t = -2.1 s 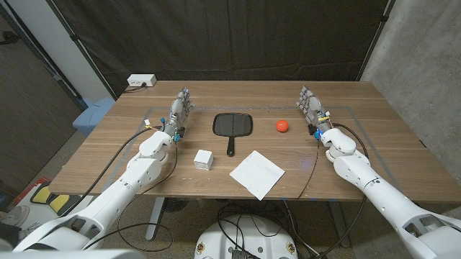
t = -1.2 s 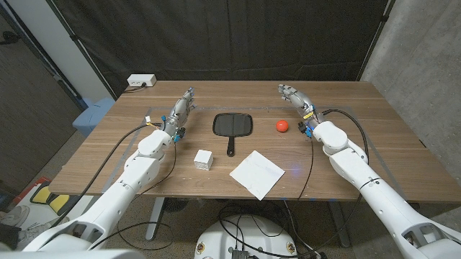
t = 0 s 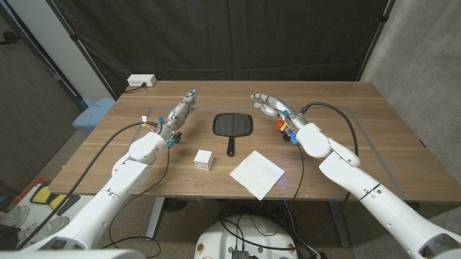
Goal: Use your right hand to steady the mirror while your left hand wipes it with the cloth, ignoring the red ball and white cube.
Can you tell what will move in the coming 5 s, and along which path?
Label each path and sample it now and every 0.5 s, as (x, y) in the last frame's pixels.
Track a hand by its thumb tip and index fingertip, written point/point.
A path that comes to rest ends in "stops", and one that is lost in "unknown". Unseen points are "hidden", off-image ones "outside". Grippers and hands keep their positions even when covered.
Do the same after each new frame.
left robot hand: (195, 109)/(194, 91) (197, 107)/(196, 88) (200, 105)/(198, 86) (215, 98)/(214, 85) (227, 110)/(232, 94) (229, 124)/(238, 109) (228, 138)/(241, 127) (228, 152)/(240, 140) (229, 164)/(243, 152) (232, 173)/(251, 158) (234, 180)/(258, 161)
right robot hand: (253, 105)/(251, 96) (244, 112)/(243, 102) (236, 119)/(235, 109) (231, 124)/(231, 113) (228, 127)/(228, 115) (226, 128)/(227, 117) (225, 128)/(226, 118) (226, 130)/(228, 119) stops

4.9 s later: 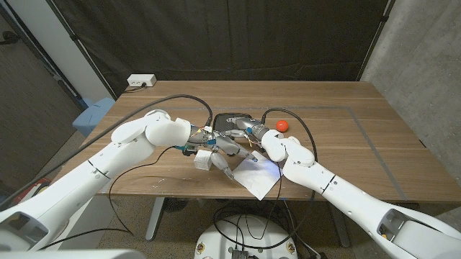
white cloth: (257, 174) (258, 174) (259, 174) (260, 173) (257, 170) (254, 167) (253, 166) (252, 165) (252, 165) (252, 165) (244, 150)
left robot hand: (233, 179)/(257, 160) (237, 182)/(260, 164) (240, 184)/(262, 168) (244, 183)/(260, 171) (244, 176)/(253, 175) (243, 173)/(249, 173) (243, 172)/(248, 171) (242, 171)/(246, 170) (242, 171)/(246, 170) (242, 171)/(246, 170) (234, 156)/(237, 153)

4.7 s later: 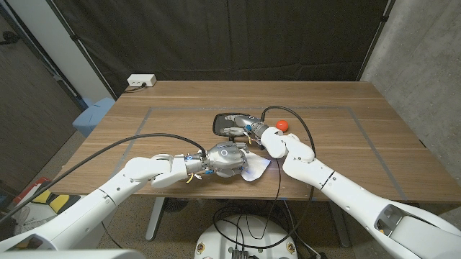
white cloth: (252, 165) (238, 140) (224, 115) (210, 90) (208, 89) (209, 92) (210, 100) (211, 106) (215, 110) (222, 117) (228, 124)
left robot hand: (242, 171)/(246, 170) (228, 145)/(231, 142) (214, 119)/(217, 115) (200, 94)/(202, 88) (198, 93)/(200, 87) (200, 95)/(203, 90) (202, 101)/(205, 98) (204, 107)/(207, 104) (209, 111)/(212, 107) (216, 117)/(219, 113) (222, 123)/(225, 118)
right robot hand: (223, 130)/(225, 117) (226, 127)/(226, 114) (229, 123)/(226, 111) (231, 119)/(226, 108) (230, 124)/(230, 115) (234, 126)/(235, 118) (237, 127)/(238, 119) stops

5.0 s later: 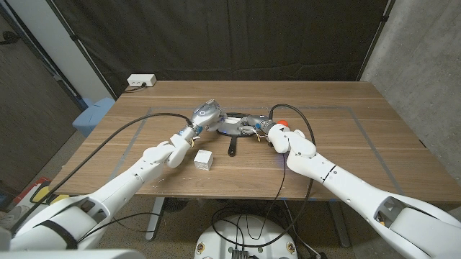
white cloth: (228, 124) (231, 123) (233, 121) (231, 117) (233, 116) (238, 120) (236, 123) (235, 121) (233, 118) (230, 115) (233, 106)
left robot hand: (222, 123)/(225, 118) (226, 127)/(230, 121) (228, 125)/(232, 120) (225, 121)/(230, 116) (227, 121)/(231, 115) (233, 128)/(237, 123) (232, 132)/(237, 127) (230, 128)/(235, 123) (228, 122)/(233, 117) (225, 120)/(230, 114) (228, 112)/(234, 105)

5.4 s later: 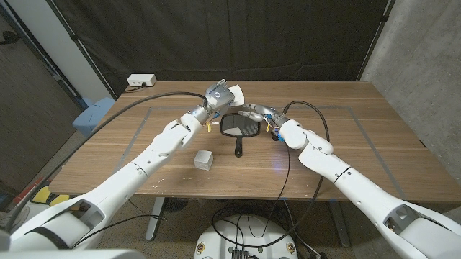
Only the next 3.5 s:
white cloth: (234, 96) (228, 92) (217, 88) (204, 88) (194, 93) (189, 105) (188, 118) (188, 118)
left robot hand: (229, 104)/(234, 98) (223, 100)/(228, 94) (214, 96)/(216, 90) (203, 95)/(204, 89) (195, 100)/(193, 92) (196, 104)/(188, 93) (203, 101)/(189, 85) (205, 97)/(189, 79)
right robot hand: (238, 112)/(243, 106) (243, 101)/(247, 96) (252, 93)/(254, 88) (262, 90)/(262, 82) (269, 92)/(271, 78) (273, 91)/(277, 76) stops

